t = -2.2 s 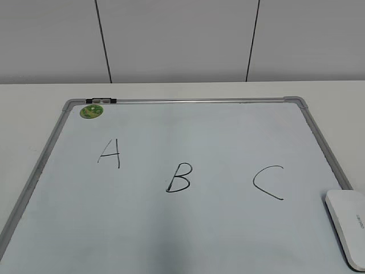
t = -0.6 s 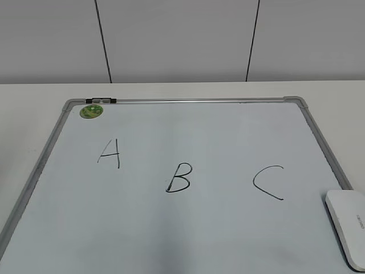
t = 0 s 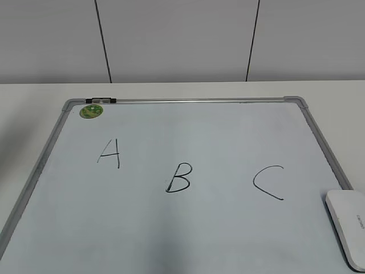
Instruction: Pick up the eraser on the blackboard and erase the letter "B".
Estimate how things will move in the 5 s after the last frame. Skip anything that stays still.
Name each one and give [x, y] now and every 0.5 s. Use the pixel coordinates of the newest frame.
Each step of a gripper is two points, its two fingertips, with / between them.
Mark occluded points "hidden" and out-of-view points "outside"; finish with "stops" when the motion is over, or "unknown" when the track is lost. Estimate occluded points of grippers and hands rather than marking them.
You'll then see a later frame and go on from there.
robot's left gripper: outside/[4, 96] [32, 111]/[47, 112] [44, 137]/[58, 137] [50, 152]/[63, 152] [53, 155]/[66, 156] [58, 156]/[66, 156] [61, 157]/[63, 157] stops
robot's right gripper: outside outside outside outside outside outside outside outside outside outside [354, 222]/outside

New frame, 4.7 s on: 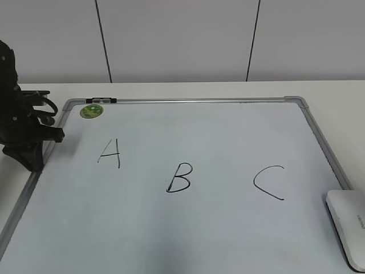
white board eraser: [357, 230] [357, 230] [357, 230] [357, 230] [357, 230] [355, 221] [325, 195] [274, 175] [222, 166] [205, 169] [194, 175]
robot's right gripper: outside [349, 219]/outside [336, 220]/outside [334, 223]/outside [338, 224]/outside [338, 223]/outside [314, 175]/[347, 176] [233, 164]/[259, 157] [197, 161]/[221, 154] [192, 164]/[215, 156] [173, 174]/[197, 164]

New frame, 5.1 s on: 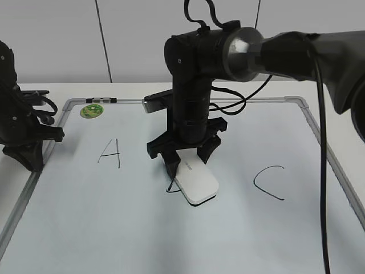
white board eraser: [190, 176] [157, 203] [147, 176] [231, 111] [305, 121] [324, 136] [322, 148] [320, 150] [315, 150] stops
robot's left gripper: [62, 157]/[64, 157] [62, 157]/[64, 157] [62, 157]/[64, 157] [62, 157]/[64, 157] [62, 157]/[64, 157] [62, 157]/[64, 157] [62, 157]/[64, 157] [62, 157]/[64, 157] [62, 157]/[64, 157] [57, 132]/[72, 132] [31, 111]/[65, 111]
robot's right gripper: [170, 176]/[194, 166] [135, 201]/[161, 188] [129, 165]/[155, 152] [225, 97]/[251, 91] [297, 118]/[324, 115] [309, 131]/[335, 131] [304, 144]/[330, 144] [304, 144]/[329, 144] [295, 142]/[327, 144] [300, 123]/[334, 124] [315, 81]/[349, 83]

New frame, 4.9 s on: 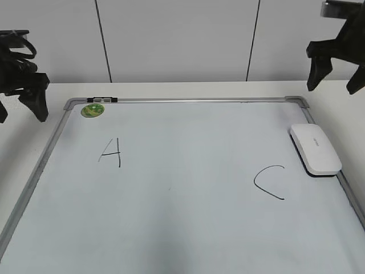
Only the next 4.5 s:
robot's left gripper: [34, 108]/[68, 108] [2, 57]/[43, 60] outside/[10, 53] outside outside outside outside outside outside outside
robot's right gripper: [313, 86]/[347, 88] [319, 76]/[354, 82] [333, 120]/outside outside outside outside outside outside outside outside

